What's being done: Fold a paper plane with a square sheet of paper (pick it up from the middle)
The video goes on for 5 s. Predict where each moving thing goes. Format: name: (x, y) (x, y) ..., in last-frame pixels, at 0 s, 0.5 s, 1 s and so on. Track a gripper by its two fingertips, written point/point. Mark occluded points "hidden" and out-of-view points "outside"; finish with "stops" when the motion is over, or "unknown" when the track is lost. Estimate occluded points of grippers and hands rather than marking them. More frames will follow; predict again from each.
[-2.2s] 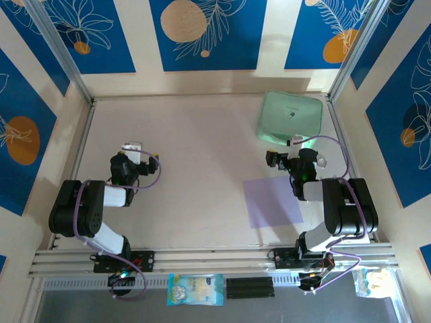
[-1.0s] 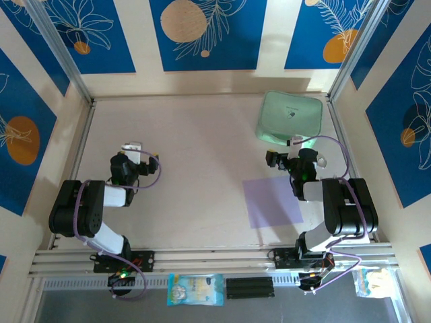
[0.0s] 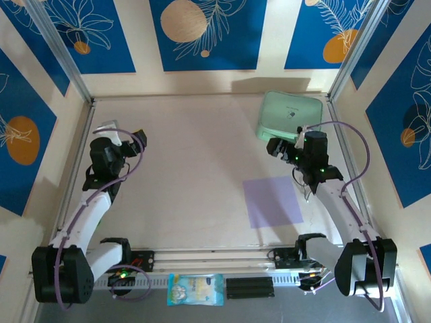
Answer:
purple square paper sheet: (273, 202) (273, 202) (271, 201) (238, 184) (211, 171) (207, 170) (205, 172) (200, 178) (197, 184) stops
robot's left gripper: (115, 136)/(139, 131) (128, 151)/(148, 144) (130, 151)/(151, 145) (131, 152)/(151, 145) (130, 150)/(150, 142) (141, 155)/(160, 146) (154, 159)/(172, 151) (156, 160)/(176, 154) (168, 172)/(190, 169) (185, 177)/(208, 179) (187, 182)/(209, 186)
robot's right gripper: (272, 143)/(293, 150) (255, 193)/(275, 201) (248, 206)/(268, 213) (222, 186)/(241, 193) (188, 168)/(205, 175) (208, 153)/(224, 158) (209, 155)/(225, 160) (206, 169)/(222, 178) (217, 152)/(236, 165) (241, 161)/(260, 173) (241, 158)/(259, 171)

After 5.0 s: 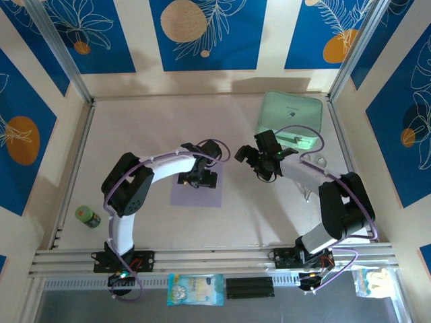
purple square paper sheet: (197, 184) (197, 184) (197, 184) (195, 183) (194, 181) (204, 173) (207, 176) (205, 180) stops
robot's left gripper: (187, 182)/(209, 186) (188, 183)/(209, 186) (189, 183)/(209, 186) (190, 183)/(206, 185) (191, 179)/(199, 180) (205, 170)/(211, 168) (200, 178)/(206, 177) (197, 181)/(203, 180) (197, 181)/(203, 180) (189, 183)/(202, 180) (188, 185)/(200, 183)
robot's right gripper: (241, 158)/(259, 171) (242, 158)/(260, 170) (243, 159)/(260, 171) (243, 159)/(260, 171) (245, 157)/(262, 170) (242, 156)/(258, 168) (232, 163)/(242, 169) (217, 173)/(218, 173) (214, 179)/(215, 179) (215, 179)/(215, 179) (215, 176)/(218, 177)

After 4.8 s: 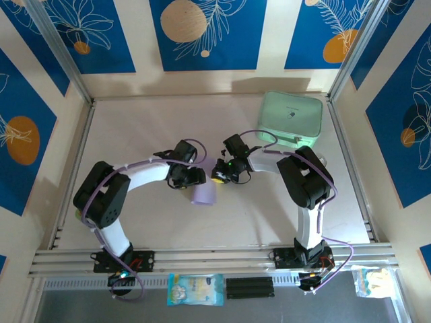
robot's left gripper: (188, 184)/(202, 182) (188, 185)/(198, 184) (188, 185)/(200, 184) (188, 185)/(200, 185) (188, 186)/(200, 185) (188, 186)/(200, 186) (188, 186)/(200, 186) (187, 187)/(200, 186) (187, 187)/(200, 186) (188, 183)/(201, 182) (201, 174)/(207, 173)
robot's right gripper: (214, 179)/(215, 179) (223, 171)/(227, 173) (227, 170)/(230, 172) (227, 171)/(230, 173) (227, 171)/(230, 173) (221, 174)/(224, 175) (214, 181)/(215, 182) (211, 181)/(213, 182) stops

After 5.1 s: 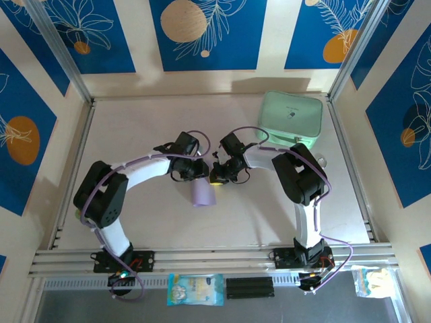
robot's left gripper: (203, 175)/(207, 175) (201, 184)/(204, 183) (196, 185)/(198, 184) (190, 184)/(192, 183) (198, 181)/(200, 180) (184, 178)/(186, 176) (195, 177)/(197, 175) (183, 175)/(184, 174) (195, 171)/(197, 170) (185, 170)/(187, 169) (183, 161)/(185, 160)

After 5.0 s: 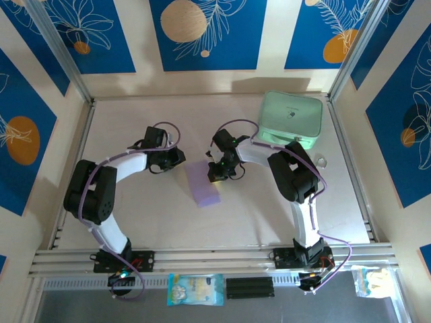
purple square paper sheet: (202, 184) (204, 180) (206, 179) (208, 177) stops
robot's left gripper: (183, 161)/(185, 160) (194, 173)/(195, 172) (194, 173)/(195, 172) (197, 170)/(198, 169) (197, 170)/(201, 168) (202, 181)/(205, 179) (200, 184)/(202, 183) (204, 186)/(206, 185) (198, 193)/(200, 192) (205, 192)/(207, 191) (198, 202)/(200, 202)
robot's right gripper: (214, 182)/(214, 182) (216, 178)/(216, 178) stops

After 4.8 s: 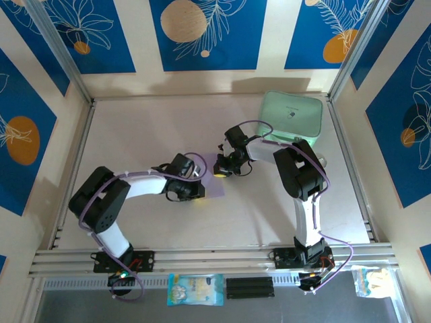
robot's left gripper: (202, 197)/(204, 197) (200, 185)/(203, 185) (203, 185)/(205, 185) (195, 200)/(197, 200) (201, 175)/(204, 175) (206, 174)/(207, 173) (203, 186)/(204, 185) (204, 187)/(205, 187) (202, 197)/(203, 197) (200, 194)/(202, 194) (200, 174)/(203, 174)
robot's right gripper: (217, 176)/(217, 176) (217, 175)/(217, 176) (217, 175)/(217, 176) (217, 175)/(217, 176) (218, 174)/(219, 175) (218, 173)/(219, 174) (211, 167)/(212, 167) (210, 168)/(211, 169) (210, 168)/(211, 169) (211, 167)/(212, 167) (223, 166)/(229, 170)

